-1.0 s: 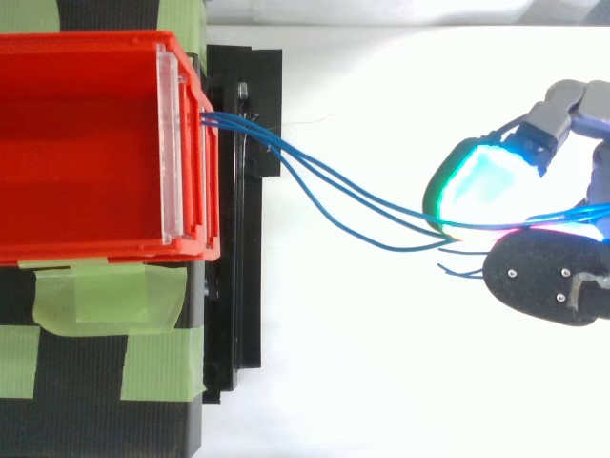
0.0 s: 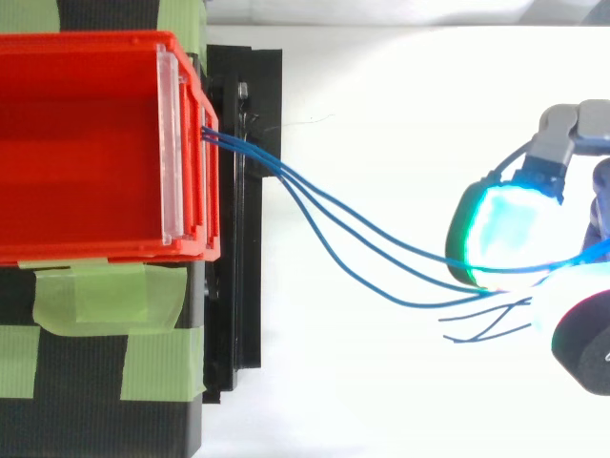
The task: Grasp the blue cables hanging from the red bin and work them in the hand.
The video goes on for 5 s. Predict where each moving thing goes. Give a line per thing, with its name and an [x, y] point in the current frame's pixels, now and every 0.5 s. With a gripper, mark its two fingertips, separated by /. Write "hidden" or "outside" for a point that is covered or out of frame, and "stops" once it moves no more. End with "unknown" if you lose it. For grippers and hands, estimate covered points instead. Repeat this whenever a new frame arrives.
bundle of blue cables: [424, 277] [420, 281] [417, 284] [396, 289] [393, 290] [396, 284] [398, 279] stops
robot gripper: [486, 285]/[539, 303] [490, 294]/[530, 307] [494, 302]/[521, 310] [480, 315]/[497, 339] [474, 318]/[487, 345] [480, 310]/[488, 338] [484, 306]/[490, 333] stops

